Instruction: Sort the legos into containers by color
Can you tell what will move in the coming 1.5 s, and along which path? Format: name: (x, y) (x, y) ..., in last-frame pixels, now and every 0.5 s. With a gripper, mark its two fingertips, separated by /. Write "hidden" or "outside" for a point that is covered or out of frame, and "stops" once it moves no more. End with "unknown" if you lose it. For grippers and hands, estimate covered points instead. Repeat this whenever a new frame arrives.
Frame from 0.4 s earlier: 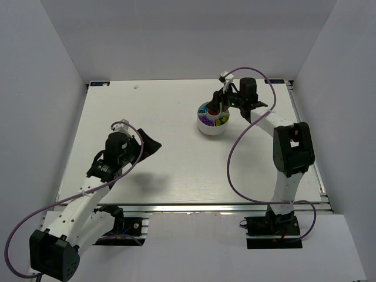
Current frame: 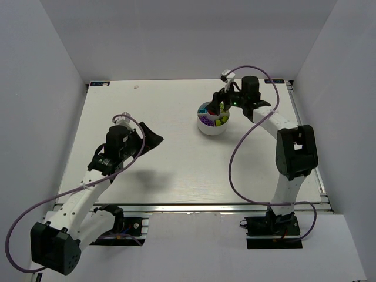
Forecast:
robot's left gripper: (148, 146)/(162, 138) (151, 123)/(167, 117) (158, 126)/(173, 122) (155, 130)/(170, 126)
robot's right gripper: (206, 107)/(215, 97) (227, 97)/(241, 86) (243, 122)/(261, 116) (249, 124)/(268, 118)

